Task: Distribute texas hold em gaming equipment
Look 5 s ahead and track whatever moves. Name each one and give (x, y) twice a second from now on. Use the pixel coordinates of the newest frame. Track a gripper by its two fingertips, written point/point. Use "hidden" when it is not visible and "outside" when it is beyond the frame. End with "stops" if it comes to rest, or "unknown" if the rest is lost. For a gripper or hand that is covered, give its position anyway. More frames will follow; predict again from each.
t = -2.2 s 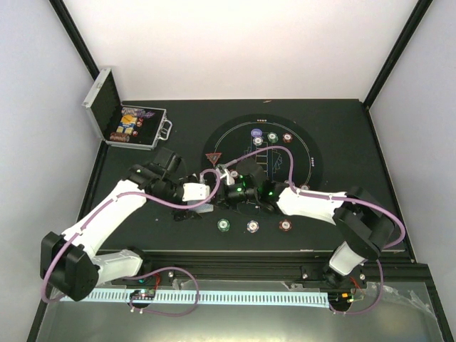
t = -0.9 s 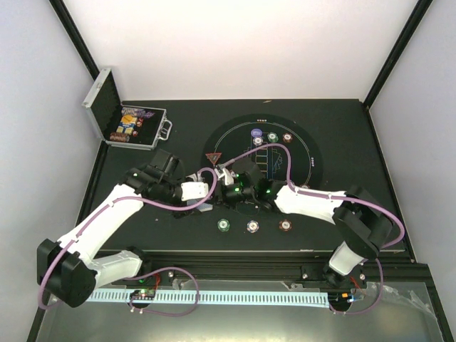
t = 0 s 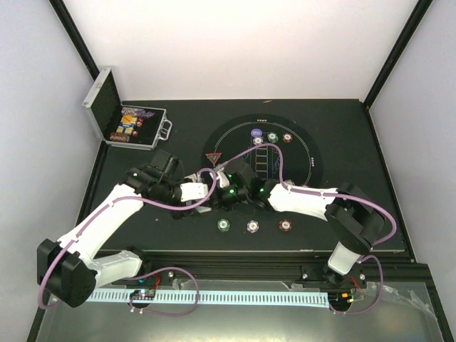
deck of blue-backed playing cards: (199, 204) (199, 204) (197, 204) (195, 204) (191, 204) (187, 204) stops
blue-backed playing card: (200, 202) (202, 202) (204, 202) (207, 200) (212, 187) (213, 164) (207, 158) stops
left gripper: (203, 199)/(202, 206) (203, 200)/(202, 207) (202, 199)/(200, 206) (199, 199)/(198, 206) (196, 199)/(194, 206) (192, 200)/(190, 206) stops
right gripper: (200, 199)/(202, 204) (206, 199)/(207, 202) (210, 198)/(211, 200) (210, 198)/(210, 200) (212, 185)/(213, 186) (215, 159)/(216, 160) (217, 147)/(218, 151) (221, 156)/(224, 163) (206, 194)/(210, 201) (195, 198)/(200, 204) (183, 202)/(189, 206)

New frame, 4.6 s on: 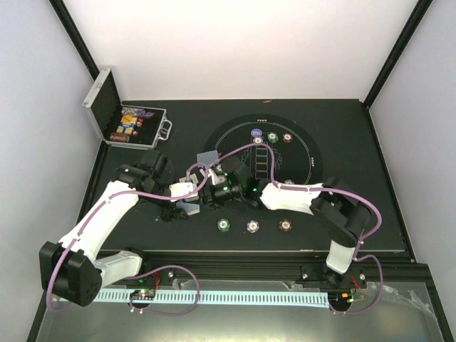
blue-backed playing card: (188, 204) (189, 204) (194, 204) (198, 202) (215, 187) (249, 140) (256, 130) stops
right gripper: (192, 199)/(197, 204) (184, 202)/(189, 206) (192, 202)/(194, 204) (201, 199)/(202, 201) (218, 184)/(219, 185) (251, 137)/(252, 138) (258, 124)/(260, 126) (265, 119)/(268, 125) (236, 172)/(240, 179) (203, 202)/(208, 208) (191, 202)/(195, 207)

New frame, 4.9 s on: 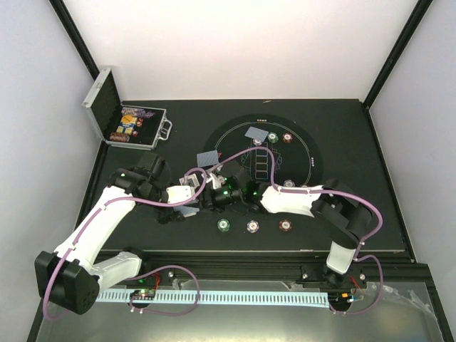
blue-backed playing card: (187, 205) (190, 205) (212, 200) (242, 192) (262, 194) (280, 189) (290, 193) (290, 196) hidden hidden hidden
right gripper: (191, 202)/(195, 207) (194, 202)/(197, 205) (214, 197)/(216, 200) (243, 190)/(244, 192) (262, 192)/(263, 193) (281, 187)/(281, 188) (292, 191)/(292, 193) (299, 186)/(301, 193) (237, 192)/(241, 200) (192, 204)/(199, 209) (180, 207)/(187, 211)

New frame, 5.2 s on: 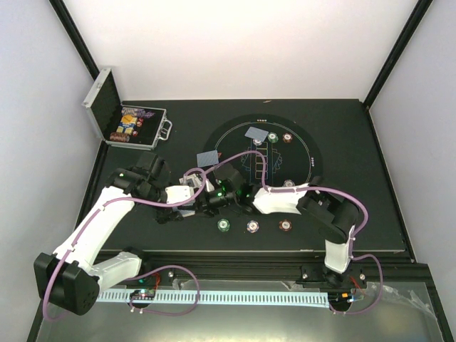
blue-backed playing card: (185, 206) (194, 204) (204, 196) (216, 176) (208, 158) (205, 160) (202, 164) stops
blue-backed playing card: hidden hidden (187, 205) (187, 205) (187, 205) (187, 205) (187, 204) (188, 203) (190, 203) (193, 202) (203, 198)
right gripper: (178, 207)/(185, 211) (191, 205)/(193, 207) (201, 196)/(202, 197) (214, 175)/(215, 176) (207, 157)/(208, 158) (213, 160)/(216, 164) (221, 164)/(226, 171) (204, 194)/(210, 200) (194, 199)/(198, 203) (194, 200)/(196, 202) (200, 197)/(201, 199)

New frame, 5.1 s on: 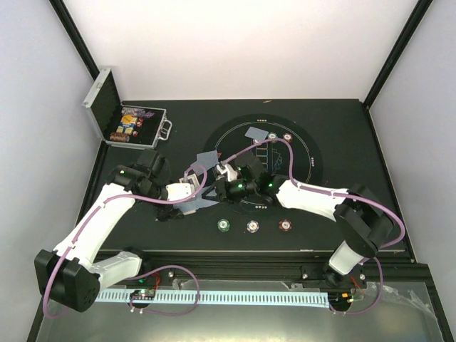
blue-backed playing card: (206, 197) (211, 201) (214, 207) stops
blue-backed playing card: (186, 203) (186, 203) (186, 203) (186, 203) (186, 203) (186, 203) (187, 203) (192, 202) (201, 200) (220, 175) (247, 135)
right gripper: (202, 196)/(203, 197) (221, 179)/(222, 181) (233, 166)/(236, 170) (220, 183)/(225, 189) (207, 193)/(212, 198) (188, 201)/(194, 205) (183, 203)/(187, 206) (190, 201)/(192, 203) (200, 198)/(201, 199) (221, 172)/(222, 173) (247, 132)/(248, 133)

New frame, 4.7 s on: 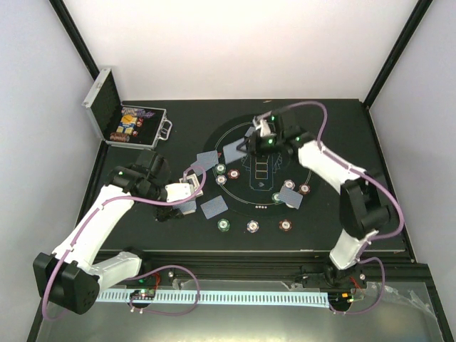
blue-backed playing card: (235, 150) (255, 126) (254, 133) stops
blue-backed playing card: (185, 204) (185, 204) (185, 204) (185, 204) (185, 204) (186, 203) (186, 203) (193, 201) (203, 197) (246, 192) (284, 196)
right gripper: (237, 148)/(237, 149) (255, 121)/(256, 123) (255, 123)/(262, 130) (235, 158)/(240, 167) (216, 182)/(221, 189) (199, 193)/(205, 198) (184, 203)/(189, 206) (193, 199)/(195, 201) (204, 193)/(205, 195) (248, 189)/(249, 191) (286, 193)/(287, 194)

